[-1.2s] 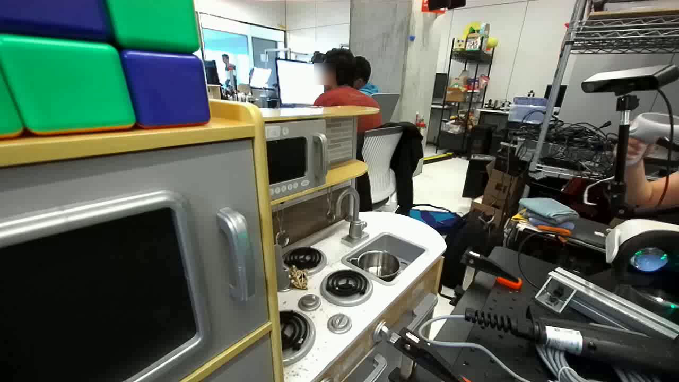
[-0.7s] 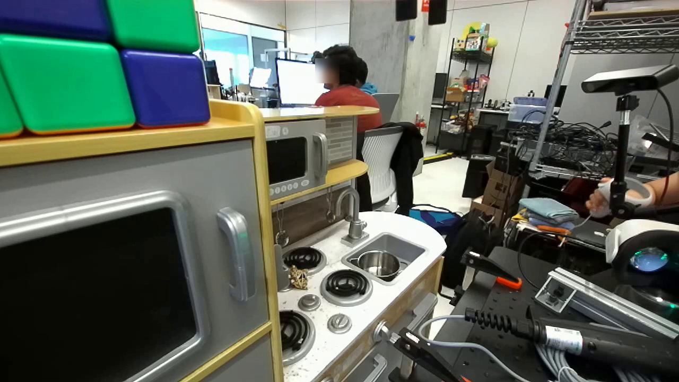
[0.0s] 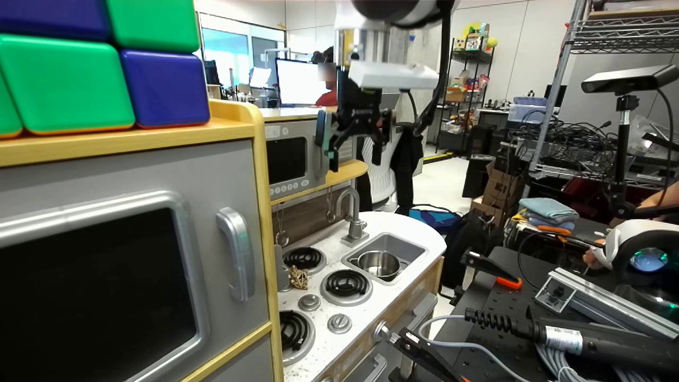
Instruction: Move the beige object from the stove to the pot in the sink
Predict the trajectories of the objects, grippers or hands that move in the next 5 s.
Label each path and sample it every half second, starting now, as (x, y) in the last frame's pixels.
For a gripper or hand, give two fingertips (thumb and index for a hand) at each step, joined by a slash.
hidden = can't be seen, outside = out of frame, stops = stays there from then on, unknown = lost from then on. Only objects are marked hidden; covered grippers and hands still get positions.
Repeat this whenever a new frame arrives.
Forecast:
black robot gripper: (334, 171)/(377, 164) (334, 194)/(375, 186) (327, 218)/(365, 208) (320, 241)/(355, 230) (312, 265)/(345, 253) (304, 269)/(336, 258) (295, 273)/(327, 263) (289, 276)/(319, 268) (292, 278)/(313, 272) (300, 277)/(312, 272) (324, 264)/(336, 260)
human hand: (599, 241)/(585, 258) (617, 174)/(600, 188) outside outside outside outside outside outside outside outside outside

